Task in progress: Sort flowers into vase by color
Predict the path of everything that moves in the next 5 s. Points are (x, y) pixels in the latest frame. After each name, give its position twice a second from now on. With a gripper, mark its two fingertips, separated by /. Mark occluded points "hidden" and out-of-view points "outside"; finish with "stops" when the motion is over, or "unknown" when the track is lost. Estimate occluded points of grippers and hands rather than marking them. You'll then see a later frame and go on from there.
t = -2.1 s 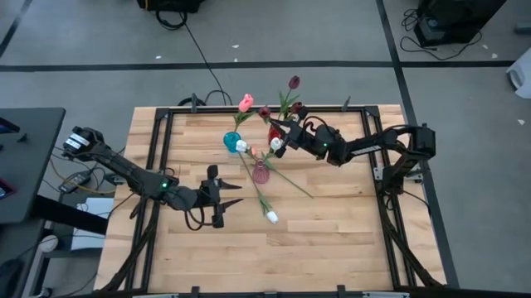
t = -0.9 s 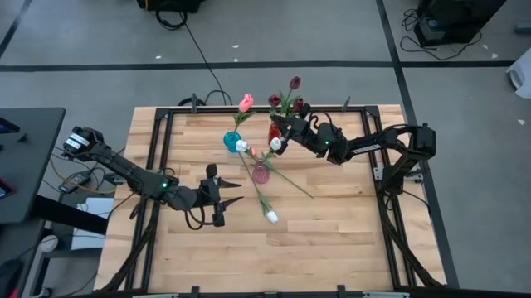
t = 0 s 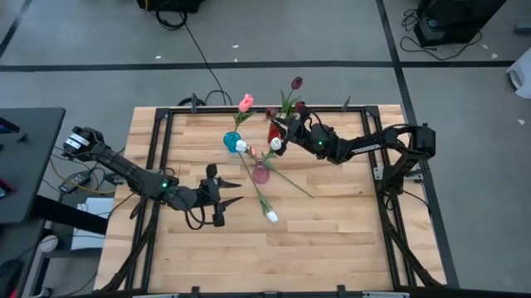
pink tulip: (279, 172) (279, 172) (279, 172) (279, 172) (279, 172) (292, 158) (311, 183) (292, 182) (273, 181) (254, 180) (255, 190)
robot's left gripper: (241, 186)/(243, 197) (240, 186)/(242, 197) (240, 185)/(242, 195) (239, 185)/(241, 196) (239, 185)/(241, 196) (237, 185)/(240, 195) (249, 207)/(249, 218) (255, 200)/(255, 211) (257, 189)/(259, 200) (269, 186)/(270, 197) (274, 183)/(275, 194)
robot's right gripper: (271, 120)/(273, 117) (274, 135)/(279, 127) (287, 167)/(289, 159) (277, 180)/(279, 172) (277, 175)/(278, 171) (300, 162)/(300, 162) (325, 186)/(325, 185) (304, 187)/(304, 187) (274, 180)/(274, 179) (266, 182)/(266, 181) (267, 192)/(267, 191)

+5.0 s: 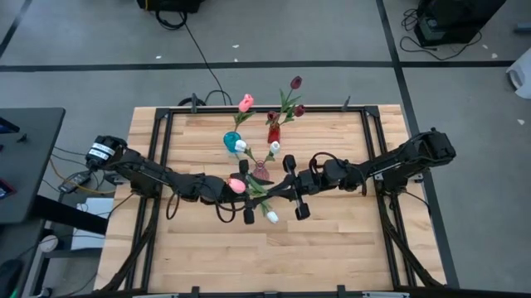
pink tulip: (255, 190) (254, 188) (253, 188) (244, 185) (229, 161) (212, 131) (216, 117) (217, 121) (217, 125) stops
robot's left gripper: (274, 183)/(275, 194) (275, 186)/(276, 196) (275, 188)/(275, 191) (268, 187)/(268, 188) (222, 169)/(223, 169) (218, 133)/(218, 133) (224, 124)/(224, 124) (225, 131)/(226, 132) (213, 130)/(218, 137) (220, 167)/(222, 174) (228, 187)/(229, 196)
robot's right gripper: (267, 192)/(267, 191) (267, 191)/(267, 191) (267, 192)/(267, 191) (271, 193)/(270, 188) (290, 182)/(290, 175) (297, 177)/(297, 170) (298, 178)/(298, 172) (298, 177)/(298, 170) (299, 177)/(299, 170) (301, 173)/(301, 166) (294, 173)/(295, 166)

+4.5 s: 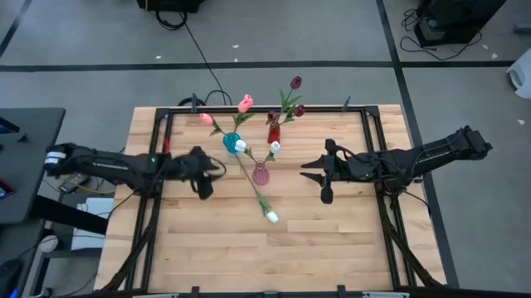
robot's left gripper: (220, 167)/(222, 174) (228, 187)/(229, 196) (234, 184)/(234, 194) (234, 184)/(234, 193) (234, 183)/(234, 192) (244, 196)/(243, 205) (249, 195)/(246, 203) (253, 188)/(250, 195) (258, 189)/(255, 194) (257, 188)/(255, 190) (249, 194)/(249, 194)
robot's right gripper: (301, 173)/(301, 166) (294, 173)/(295, 166) (294, 158)/(296, 151) (294, 155)/(296, 149) (294, 155)/(296, 149) (304, 159)/(306, 153) (308, 161)/(309, 155) (305, 163)/(307, 157) (306, 167)/(307, 160) (306, 173)/(307, 166) (305, 174)/(306, 167)

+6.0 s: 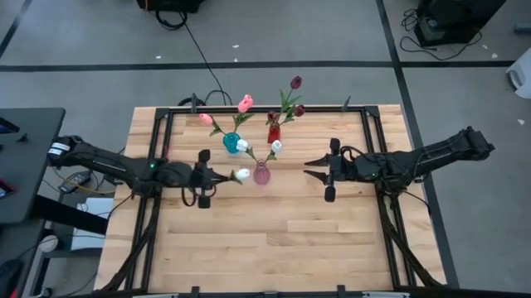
white tulip: (227, 178) (236, 187) (245, 186) (248, 178) (251, 170) (256, 166) (262, 157) (256, 156) (248, 158) stops
white tulip: (250, 153) (250, 153) (250, 153) (253, 152) (256, 151) (252, 151) (250, 148) (249, 139) stops
robot's left gripper: (229, 179)/(229, 179) (244, 188)/(244, 189) (251, 182)/(251, 183) (253, 168)/(253, 168) (257, 165)/(257, 165) (260, 166)/(260, 166) (265, 157)/(265, 158) (260, 150)/(263, 159) (245, 149)/(248, 158) (224, 145)/(226, 155) (207, 146)/(209, 155)
robot's right gripper: (304, 170)/(305, 164) (297, 177)/(298, 171) (302, 168)/(303, 161) (303, 169)/(303, 163) (302, 169)/(303, 163) (302, 169)/(303, 163) (303, 169)/(303, 163) (303, 169)/(304, 163) (306, 167)/(307, 161) (320, 159)/(321, 153) (341, 150)/(342, 145)

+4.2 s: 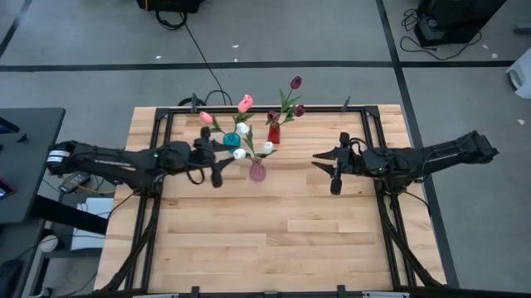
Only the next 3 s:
robot's left gripper: (238, 146)/(240, 156) (214, 144)/(217, 153) (204, 146)/(206, 156) (194, 144)/(196, 154) (195, 152)/(196, 162) (203, 157)/(204, 166) (203, 157)/(203, 166)
robot's right gripper: (311, 163)/(312, 157) (328, 154)/(329, 148) (347, 148)/(347, 145) (345, 151)/(345, 150) (341, 152)/(341, 151) stops

